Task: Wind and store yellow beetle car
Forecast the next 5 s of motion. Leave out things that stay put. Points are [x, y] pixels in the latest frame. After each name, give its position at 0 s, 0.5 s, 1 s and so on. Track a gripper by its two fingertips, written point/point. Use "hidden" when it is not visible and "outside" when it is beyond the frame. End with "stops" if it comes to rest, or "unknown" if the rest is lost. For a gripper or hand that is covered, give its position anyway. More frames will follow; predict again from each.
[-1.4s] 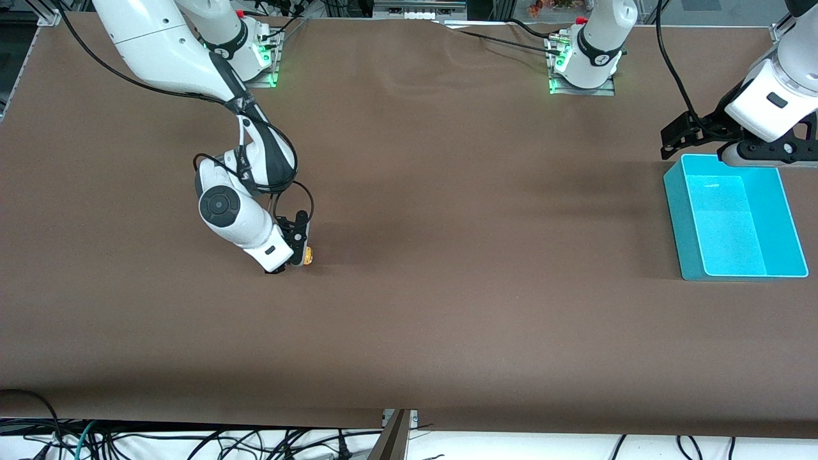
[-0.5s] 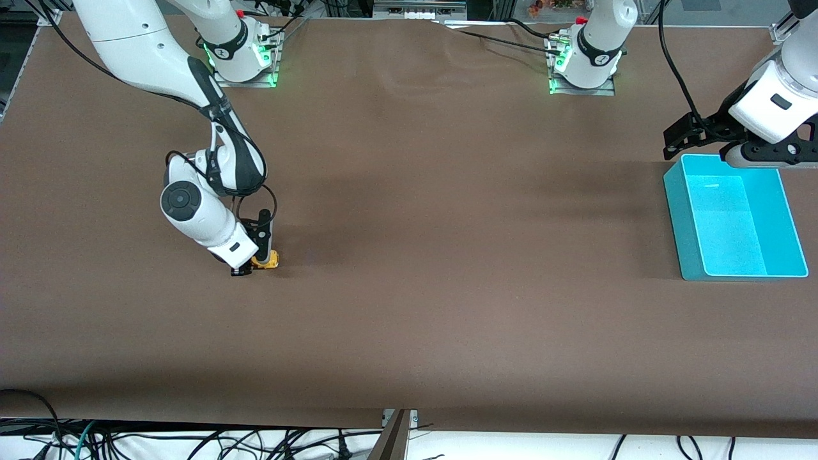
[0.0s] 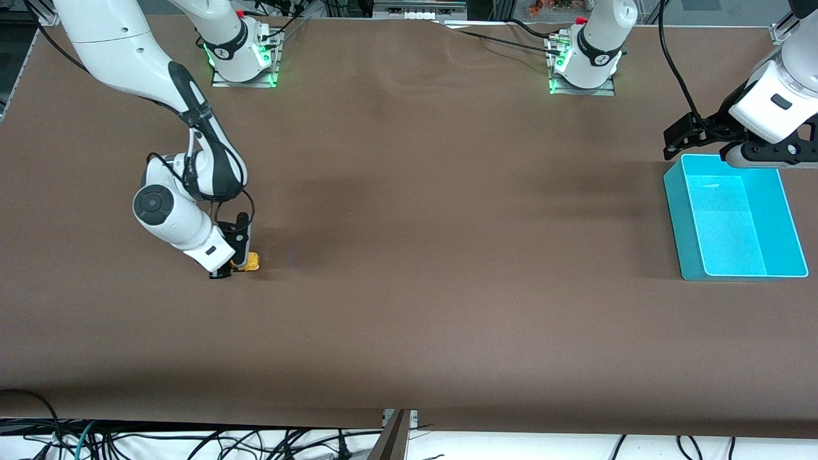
yellow beetle toy car: [238, 262] [225, 262] [213, 263] [201, 263] [297, 263] [390, 263] [446, 263] [472, 263] stops
robot's left gripper: [667, 154]/[718, 155] [667, 154]/[718, 155] [667, 155]/[718, 155] [667, 155]/[718, 155] [666, 156]/[717, 156] [666, 156]/[717, 157] [665, 156]/[716, 157] [657, 156]/[707, 158] [642, 149]/[691, 152] [551, 191]/[593, 205] [462, 206]/[491, 232]
robot's right gripper: [234, 269]/[235, 254] [209, 270]/[211, 255] [193, 271]/[196, 256] [188, 274]/[193, 252] [172, 295]/[185, 258] [167, 276]/[196, 241] [155, 240]/[199, 221] [149, 221]/[195, 215] [120, 203]/[170, 198] [63, 184]/[119, 184] [52, 179]/[107, 180]

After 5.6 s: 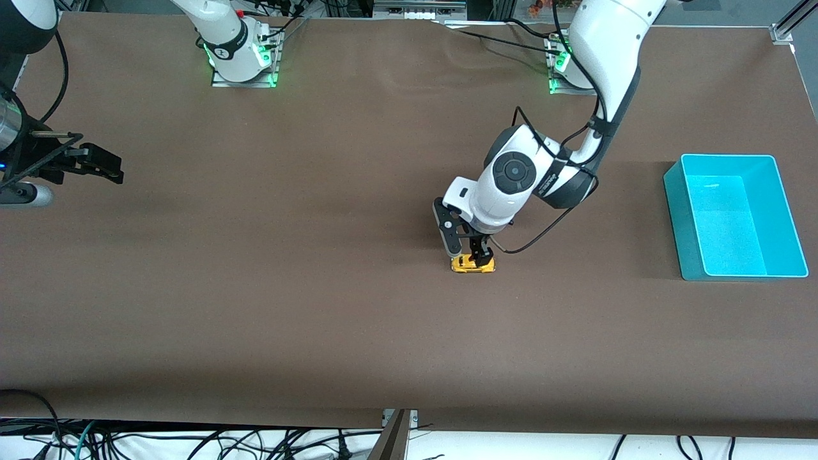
yellow beetle toy car: [473, 263] [473, 263] [473, 263] [473, 263] [473, 263] [519, 239] [565, 215] [671, 200] [708, 192] stops
robot's left gripper: [462, 224]/[473, 257] [464, 228]/[470, 261] [467, 233]/[473, 265] [466, 239]/[473, 271] [467, 248]/[472, 270] [483, 252]/[487, 268] [565, 203]/[571, 220] [672, 191]/[676, 208] [726, 184]/[727, 200] [713, 183]/[713, 198] [704, 184]/[705, 202]

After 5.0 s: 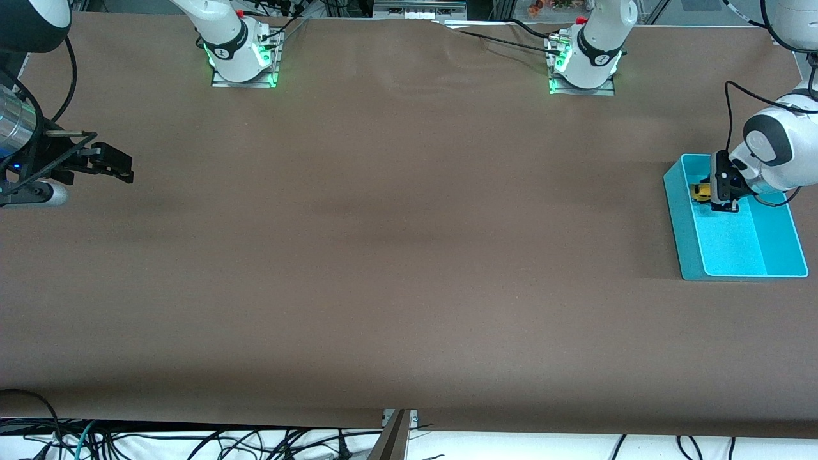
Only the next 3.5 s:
robot's left gripper: [704, 184]/[705, 202] [717, 193]/[723, 225] [732, 200]/[745, 234] [693, 195]/[721, 228] [669, 183]/[705, 212] [646, 174]/[687, 195] [634, 151]/[683, 163] [654, 150]/[704, 156]

